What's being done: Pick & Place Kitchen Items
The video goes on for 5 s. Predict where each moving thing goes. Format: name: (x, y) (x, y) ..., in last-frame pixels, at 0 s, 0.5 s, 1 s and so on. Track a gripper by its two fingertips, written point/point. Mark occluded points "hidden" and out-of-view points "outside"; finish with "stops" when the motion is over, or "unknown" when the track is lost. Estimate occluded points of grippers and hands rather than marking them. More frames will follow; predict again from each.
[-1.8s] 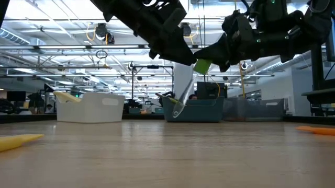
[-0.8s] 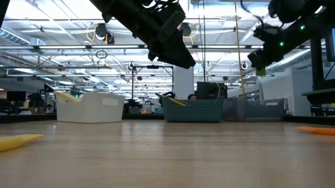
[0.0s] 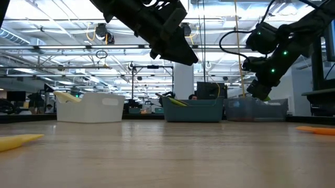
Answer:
green spatula with clear handle: (258, 107) (258, 118) stops
yellow spatula with clear handle: (12, 143) (12, 143) (12, 143) (12, 143) (12, 143) (12, 143) (12, 143) (12, 143) (15, 145) (16, 146) (18, 146)
robot's left gripper: (192, 63)/(196, 60) (191, 64)/(196, 61) (176, 76)/(181, 72) (102, 104)/(111, 99) (42, 106)/(54, 98) (18, 124)/(44, 112) (8, 142)/(29, 135) (14, 142)/(25, 138) (19, 139)/(40, 124) (35, 137)/(45, 123) (25, 153)/(25, 147)
robot's right gripper: (255, 97)/(256, 96) (243, 88)/(248, 85) (233, 87)/(238, 86) (226, 86)/(231, 85) (225, 85)/(228, 84) stops

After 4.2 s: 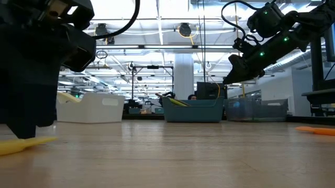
yellow spatula with clear handle: (16, 146) (17, 146) (18, 146) (18, 146) (18, 146) (18, 146) (18, 147) (60, 125) (149, 96) (190, 68) (189, 69)
robot's left gripper: (33, 136)/(49, 123) (24, 151)/(31, 139) (49, 140)/(51, 132) (51, 122)/(61, 110) (42, 135)/(53, 119) (34, 151)/(37, 145) (42, 147)/(42, 146) (95, 107)/(95, 107) (163, 62)/(163, 62) (189, 34)/(189, 34) (189, 36)/(189, 36)
robot's right gripper: (225, 84)/(227, 85) (225, 85)/(227, 85) (225, 85)/(228, 85) (225, 86)/(227, 86) (231, 95)/(233, 95) (227, 86)/(229, 87) (227, 86)/(229, 87) (219, 76)/(220, 78) (217, 43)/(215, 50) (204, 48)/(203, 57) (191, 45)/(191, 52)

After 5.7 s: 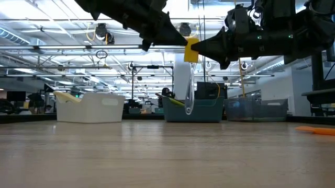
yellow spatula with clear handle: (191, 73) (216, 70) (243, 77) (251, 103) (251, 115) stops
robot's left gripper: (186, 43)/(187, 43) (178, 55)/(181, 52) (176, 58)/(179, 55) stops
robot's right gripper: (191, 52)/(191, 53) (213, 53)/(213, 53) (241, 59)/(242, 59) (249, 88)/(251, 87) (252, 96)/(257, 93) (229, 59)/(229, 63) outside/(224, 10) (258, 78)/(257, 85) (299, 123)/(298, 125) (308, 139)/(309, 140) (305, 141)/(305, 141)

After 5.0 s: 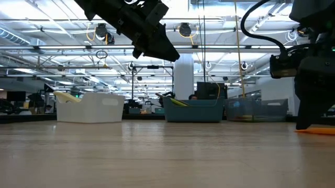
orange spatula with clear handle: (322, 131) (323, 131) (323, 131) (323, 130) (307, 119) (279, 101) (252, 83) (239, 66) (249, 71) (258, 86) (265, 93)
robot's right gripper: (305, 141)/(305, 141) (307, 117)/(307, 119) (314, 130)/(321, 135) (310, 137)/(314, 140) (311, 139)/(311, 139) (275, 99)/(275, 99) (246, 67)/(246, 67) (231, 40)/(231, 40) (244, 50)/(244, 50) (255, 67)/(255, 67) (262, 82)/(262, 82)

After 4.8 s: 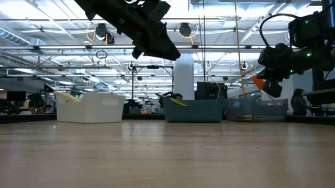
orange spatula with clear handle: (265, 93) (265, 93) (253, 117) stops
robot's left gripper: (176, 58)/(179, 56) (177, 54)/(181, 52) (176, 56)/(179, 54) (176, 56)/(180, 53) (177, 55)/(180, 52) (177, 55)/(180, 52) (177, 55)/(180, 53) (174, 55)/(177, 53) (178, 41)/(182, 40) (163, 16)/(166, 14) (133, 3)/(134, 0)
robot's right gripper: (262, 82)/(262, 82) (262, 83)/(263, 81) (262, 86)/(264, 82) (262, 87)/(265, 81) (261, 87)/(265, 82) (261, 88)/(265, 83) (253, 65)/(253, 64) (242, 53)/(242, 53) (234, 41)/(234, 41) (228, 10)/(228, 10) outside

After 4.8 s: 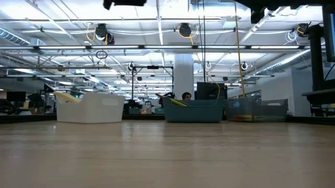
robot's left gripper: (146, 4)/(148, 2) (117, 13)/(118, 11) (103, 22)/(103, 20) (95, 27)/(95, 24) (95, 28)/(95, 26) (97, 37)/(96, 35) (96, 48)/(95, 46) (95, 56)/(93, 56) (85, 48)/(83, 47) (79, 48)/(74, 47) (79, 43)/(75, 42)
robot's right gripper: outside outside outside (283, 7)/(283, 7) (303, 11)/(303, 11) (302, 22)/(302, 22) (294, 33)/(294, 33) stops

